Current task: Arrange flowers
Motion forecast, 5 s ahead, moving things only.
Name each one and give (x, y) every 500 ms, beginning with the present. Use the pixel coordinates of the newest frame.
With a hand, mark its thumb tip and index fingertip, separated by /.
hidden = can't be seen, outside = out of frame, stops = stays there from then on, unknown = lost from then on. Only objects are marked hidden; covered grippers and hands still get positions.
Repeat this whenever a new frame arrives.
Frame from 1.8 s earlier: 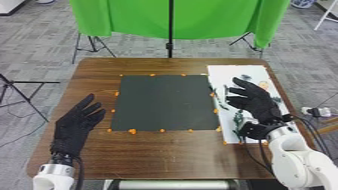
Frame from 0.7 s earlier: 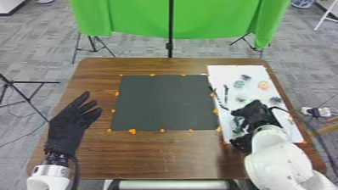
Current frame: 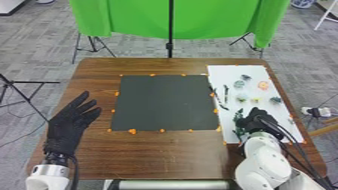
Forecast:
green leafy sprig: (239, 126) hidden hidden hidden hidden hidden hidden hidden hidden (140, 112) (140, 112)
left hand: (96, 116)/(100, 109) (97, 115)/(101, 107) (94, 114)/(99, 106) (92, 113)/(96, 106) (96, 104)/(101, 96) (101, 92)/(108, 83) (104, 81)/(112, 72) (101, 79)/(109, 69) (95, 86)/(102, 77) (91, 94)/(97, 86) (90, 95)/(96, 87)
right hand: (237, 124)/(241, 121) (227, 123)/(232, 121) (225, 117)/(230, 115) (222, 111)/(228, 108) (194, 110)/(198, 105) (159, 110)/(160, 103) (139, 105)/(138, 97) (133, 105)/(136, 97) (131, 114)/(135, 104) (131, 124)/(135, 112) (129, 123)/(134, 110)

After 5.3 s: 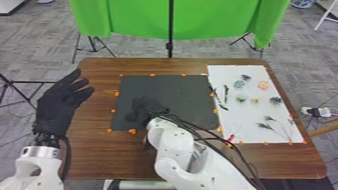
thin branching stem with tufts: (278, 128) (278, 128) (278, 128) (278, 128) hidden hidden hidden (256, 125) (211, 123) (165, 122) (157, 120)
left hand: (88, 97)/(93, 89) (88, 97)/(95, 89) (88, 92)/(95, 84) (82, 102)/(87, 94) (77, 107)/(83, 100) (76, 109)/(82, 101) (76, 109)/(81, 101) (76, 109)/(81, 101) (77, 107)/(83, 99) (78, 105)/(84, 97) (83, 103)/(89, 95)
right hand: (127, 119)/(134, 106) (145, 117)/(146, 105) (134, 124)/(137, 112) (144, 121)/(148, 109) (231, 103)/(241, 98) (259, 107)/(269, 104) (269, 118)/(277, 114) (256, 124)/(262, 119) (208, 122)/(214, 116) (161, 120)/(167, 113) (151, 119)/(156, 111)

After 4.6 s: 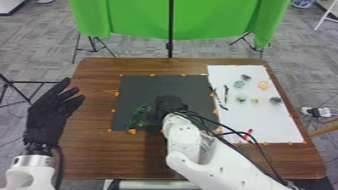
long dark twig: (218, 98) (218, 98) (218, 98) (218, 98) (218, 98) (217, 98) (215, 100) (216, 106) (219, 102) (209, 93) (192, 106)
short dark twig: (226, 94) (226, 94) (226, 94) (226, 94) hidden hidden hidden (218, 95) (221, 90) (206, 79) (191, 92)
left hand: (79, 105)/(84, 97) (85, 103)/(90, 95) (86, 104)/(92, 96) (82, 108)/(88, 99) (81, 108)/(86, 100) (81, 109)/(87, 100) (82, 109)/(87, 101) (81, 109)/(87, 101) (80, 111)/(86, 102) stops
right hand: (152, 119)/(157, 112) (151, 119)/(156, 111) (153, 109)/(160, 99) (181, 93)/(189, 83) (215, 93)/(221, 89) (213, 100)/(217, 96) (210, 100)/(213, 95) (219, 100)/(224, 95) (222, 94)/(228, 89) (211, 83)/(217, 79) (194, 94)/(201, 89)

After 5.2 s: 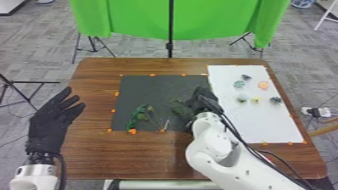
short dark twig: (186, 106) (189, 110) (189, 111) (189, 114) stops
left hand: (80, 112)/(84, 105) (80, 112)/(85, 105) (80, 112)/(86, 104) (80, 112)/(85, 104) (80, 113)/(85, 105) (81, 114)/(85, 106) (82, 114)/(86, 106) (81, 110)/(86, 102) (83, 98)/(89, 89) (85, 85)/(92, 75) (86, 75)/(93, 66)
right hand: (187, 105)/(194, 100) (189, 110)/(196, 106) (188, 111)/(196, 106) (193, 109)/(202, 102) (220, 96)/(229, 92) (232, 100)/(240, 97) (230, 102)/(235, 98) (210, 97)/(215, 91) (177, 101)/(179, 94) (143, 105)/(143, 96) (116, 109)/(115, 98)

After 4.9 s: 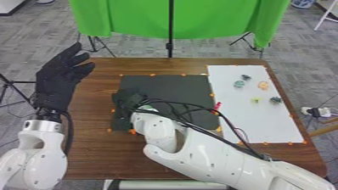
pale yellow flower: (255, 100) (255, 100) (255, 100) hidden hidden hidden (139, 83) hidden hidden (140, 103) (141, 102)
left hand: (86, 74)/(94, 65) (83, 78)/(91, 69) (74, 106)/(80, 97) (74, 110)/(80, 102) (75, 110)/(80, 102) (76, 106)/(82, 98) (78, 103)/(83, 94) (81, 96)/(87, 87) (84, 90)/(90, 80) (84, 93)/(90, 84) (82, 102)/(87, 93)
right hand: (116, 108)/(115, 99) (118, 111)/(115, 96) (155, 78)/(161, 67) (245, 89)/(252, 81) (250, 105)/(256, 99) (204, 97)/(207, 91) (157, 90)/(158, 82) (135, 90)/(134, 81) (133, 96)/(131, 85) (150, 98)/(149, 87) (188, 94)/(191, 84)

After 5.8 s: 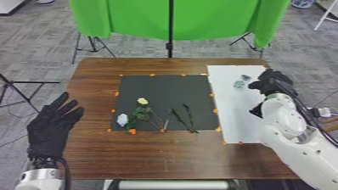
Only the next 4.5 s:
left hand: (78, 118)/(83, 109) (79, 117)/(84, 109) (83, 117)/(88, 109) (84, 118)/(89, 110) (85, 116)/(90, 108) (88, 111)/(93, 103) (90, 111)/(95, 103) (90, 112)/(96, 105) (91, 115)/(96, 107) (91, 115)/(96, 107)
right hand: (249, 87)/(259, 78) (261, 97)/(269, 91) (267, 104)/(274, 99) (223, 96)/(228, 90) (160, 96)/(160, 89) (140, 108)/(139, 98) (140, 113)/(138, 103) (140, 113)/(138, 102) (141, 107)/(139, 92) (176, 70)/(182, 59)

